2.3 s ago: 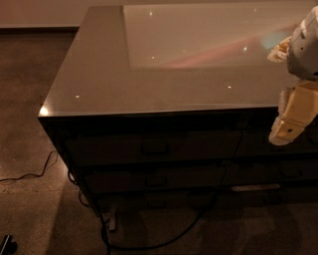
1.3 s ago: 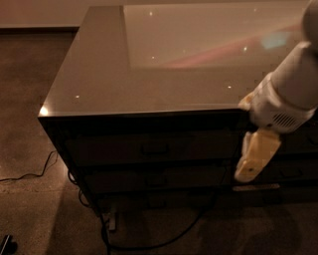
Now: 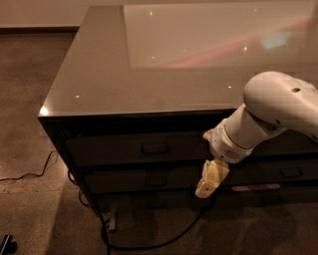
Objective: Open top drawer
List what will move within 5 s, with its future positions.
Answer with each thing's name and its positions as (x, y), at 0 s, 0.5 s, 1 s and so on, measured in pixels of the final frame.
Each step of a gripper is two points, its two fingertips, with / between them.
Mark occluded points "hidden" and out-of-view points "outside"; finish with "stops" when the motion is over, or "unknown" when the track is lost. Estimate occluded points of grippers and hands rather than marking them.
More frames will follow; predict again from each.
grey top drawer: (154, 145) (154, 145) (154, 145) (154, 145) (154, 145) (154, 145) (154, 145) (154, 147) (154, 150) (154, 154) (154, 158)
robot gripper: (200, 195)/(204, 136) (178, 188)/(182, 131) (170, 183)/(175, 129) (168, 180)/(175, 128) (166, 176)/(174, 127) (167, 172)/(176, 125) (166, 172)/(175, 127) (165, 172)/(174, 131) (165, 167)/(171, 137) (165, 162)/(169, 144) (166, 163)/(168, 149)

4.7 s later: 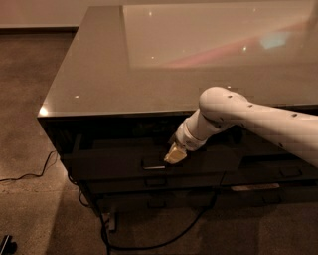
grey top drawer: (154, 155) (154, 158) (154, 159) (154, 161) (155, 163) (155, 172) (156, 186) stops
green chip bag: (156, 122) (156, 125) (156, 126) (156, 128) (157, 131) (157, 142) (159, 158) (159, 160) stops
robot gripper: (165, 160)/(168, 146) (166, 163)/(168, 149) (166, 165)/(168, 151) (166, 167)/(168, 152) (165, 171)/(167, 156) (165, 205)/(164, 167) (168, 223)/(163, 171) (168, 223)/(163, 171) (167, 224)/(163, 170) (174, 232)/(172, 175) (182, 239)/(182, 179)

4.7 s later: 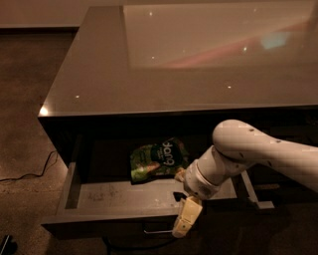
grey top drawer: (156, 188) (156, 188) (156, 188) (156, 188) (156, 188) (156, 188) (156, 188) (156, 188) (156, 190) (157, 193) (157, 195)
green chip bag: (160, 161) (160, 161) (160, 161) (160, 161) (160, 161) (160, 161) (160, 161) (160, 161) (160, 164) (160, 167) (161, 169)
robot gripper: (177, 235)/(176, 177) (185, 241)/(186, 180) (186, 240)/(187, 179) (185, 228)/(185, 176) (184, 200)/(187, 175) (188, 185)/(188, 177) (186, 187)/(185, 183) (182, 194)/(181, 190) (184, 199)/(183, 194) (187, 204)/(187, 199) (188, 208)/(188, 203)

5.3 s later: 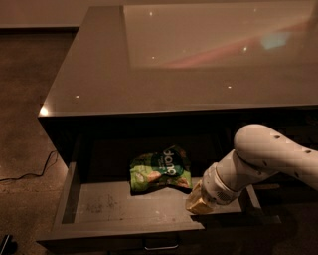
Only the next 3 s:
robot gripper: (188, 210)/(187, 205) (189, 213)/(189, 208) (191, 214)/(190, 209) (192, 214)/(191, 209) (193, 214)/(192, 209) (193, 213)/(192, 208) (189, 218)/(193, 196)

